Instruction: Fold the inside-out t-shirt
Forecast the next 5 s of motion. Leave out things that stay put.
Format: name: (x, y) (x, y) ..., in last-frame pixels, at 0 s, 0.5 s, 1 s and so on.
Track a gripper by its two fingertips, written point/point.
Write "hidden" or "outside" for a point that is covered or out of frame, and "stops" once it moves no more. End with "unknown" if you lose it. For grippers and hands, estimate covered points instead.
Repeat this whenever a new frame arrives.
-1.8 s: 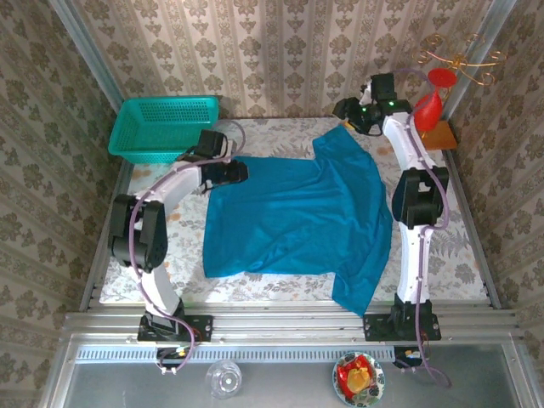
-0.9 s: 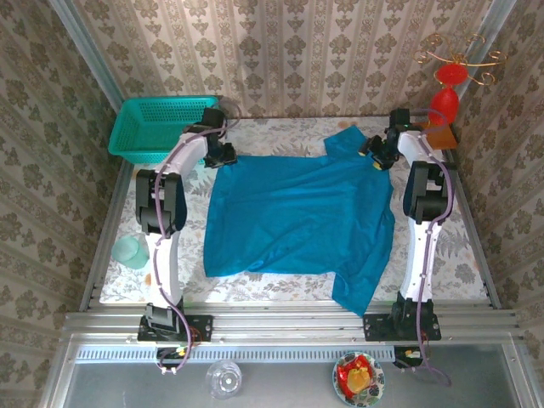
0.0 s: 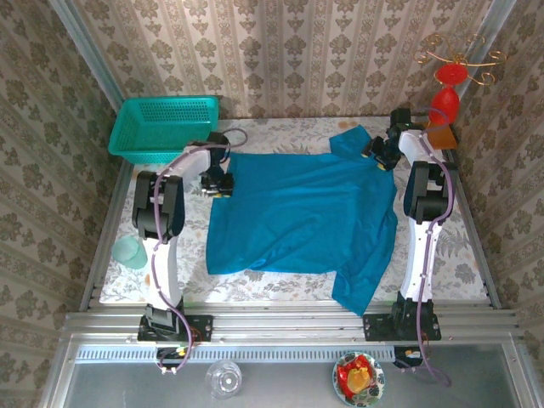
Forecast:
robot's left gripper: (221, 195)/(227, 195) (221, 204)/(227, 204) (218, 204)/(224, 204) (219, 204)/(222, 204) (221, 205)/(224, 205) (222, 203)/(225, 203) (222, 203)/(223, 203) (209, 198)/(209, 198) (210, 174)/(215, 174) (236, 162)/(241, 162) (233, 168)/(237, 168)
robot's right gripper: (367, 156)/(379, 165) (366, 157)/(379, 165) (366, 157)/(379, 166) (366, 157)/(379, 166) (366, 157)/(379, 166) (367, 157)/(379, 166) (367, 158)/(380, 166) (369, 159)/(382, 168) (367, 159)/(380, 167) (356, 158)/(370, 166) (351, 166)/(364, 174)

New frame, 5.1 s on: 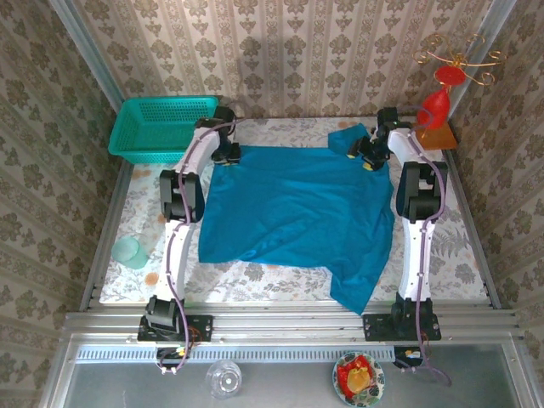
teal blue t-shirt: (305, 209) (306, 196) stops
robot's left gripper: (229, 164)/(234, 163) (233, 153)/(238, 152) (233, 131)/(238, 130) (242, 186)/(243, 186) (238, 140)/(241, 139) (229, 148)/(232, 147) (234, 135)/(238, 134) (254, 175)/(256, 175) (241, 184)/(244, 184) (240, 179)/(244, 179) (213, 236)/(219, 234)
robot's right gripper: (351, 157)/(364, 166) (348, 137)/(358, 146) (350, 147)/(364, 155) (374, 176)/(387, 187) (372, 174)/(382, 185) (391, 179)/(402, 192) (385, 161)/(396, 173) (381, 158)/(392, 169) (388, 162)/(400, 173) (381, 189)/(395, 200) (366, 239)/(382, 249)

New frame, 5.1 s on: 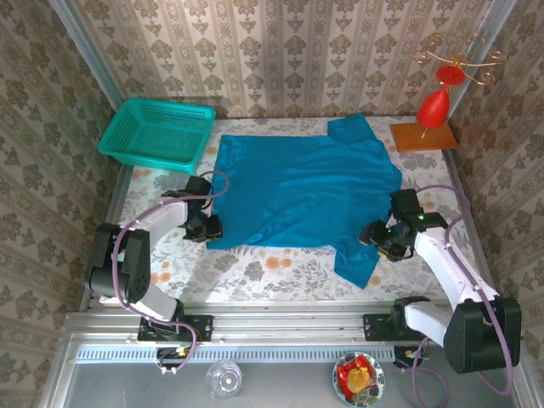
robot's left gripper: (212, 238)/(218, 237) (208, 245)/(217, 243) (208, 240)/(208, 240) (198, 256)/(198, 256) (197, 255)/(197, 255) (197, 254)/(197, 254) (197, 254)/(197, 254) (196, 254)/(196, 254) (187, 257)/(196, 251) (198, 264)/(203, 262) (199, 244)/(199, 244)
robot's right gripper: (363, 241)/(378, 251) (347, 243)/(362, 252) (342, 241)/(358, 251) (350, 238)/(365, 248) (369, 249)/(382, 260) (375, 270)/(383, 279) (373, 278)/(378, 287) (388, 278)/(388, 278) (392, 278)/(392, 278) (392, 274)/(392, 274) (404, 256)/(404, 256)

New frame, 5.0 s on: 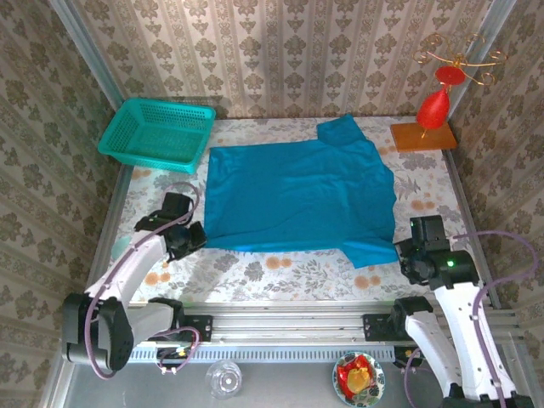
robot's left gripper: (199, 244)/(200, 244) (195, 243)/(195, 243) (202, 222)/(202, 222) (205, 207)/(205, 207) (206, 203)/(211, 201) (222, 225)/(222, 225) (222, 230)/(222, 230) stops
robot's right gripper: (404, 256)/(404, 256) (411, 273)/(411, 273) (394, 224)/(394, 225) (388, 194)/(388, 194) (384, 191)/(384, 191) (376, 181)/(377, 183) (378, 194)/(393, 203) (378, 216)/(395, 233) (396, 219)/(411, 237) (393, 228)/(404, 235) (402, 228)/(402, 228)

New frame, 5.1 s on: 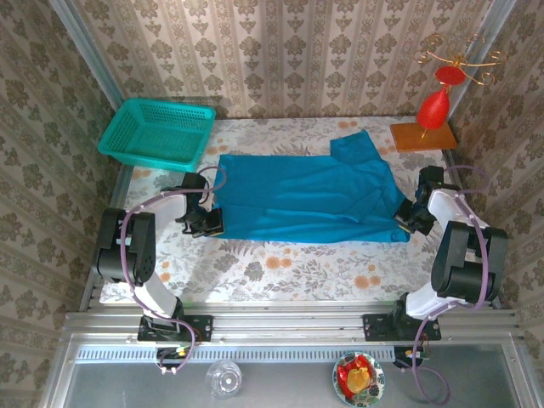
robot's right gripper: (404, 227)/(404, 227) (406, 229)/(412, 233) (398, 234)/(403, 238) (411, 240)/(411, 240) (398, 224)/(407, 231) (389, 231)/(398, 244) (396, 228)/(404, 240) (358, 224)/(369, 234) (347, 223)/(358, 233) (342, 210)/(349, 217) (336, 194)/(337, 195)

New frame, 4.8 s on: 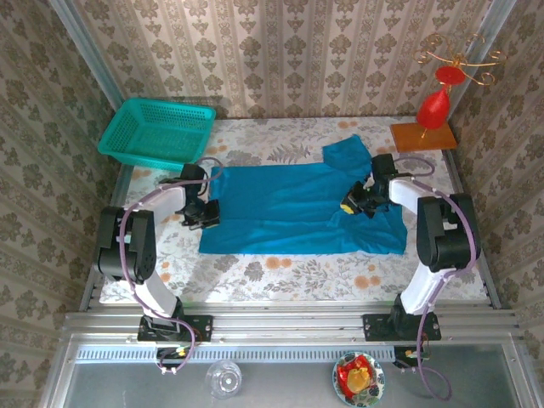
robot's left gripper: (216, 224)/(216, 224) (214, 229)/(214, 229) (214, 229)/(214, 229) (212, 234)/(213, 234) (213, 230)/(213, 230) (216, 231)/(216, 231) (215, 232)/(216, 232) (215, 232)/(215, 232) (217, 223)/(217, 223) (211, 228)/(211, 228) (203, 243)/(208, 242)
robot's right gripper: (343, 207)/(343, 207) (332, 190)/(341, 198) (355, 215)/(371, 227) (380, 230)/(398, 247) (357, 199)/(370, 208) (342, 200)/(350, 202) (342, 205)/(342, 205) (323, 202)/(334, 203) (346, 192)/(360, 197) (365, 198)/(379, 207) (370, 196)/(383, 205)

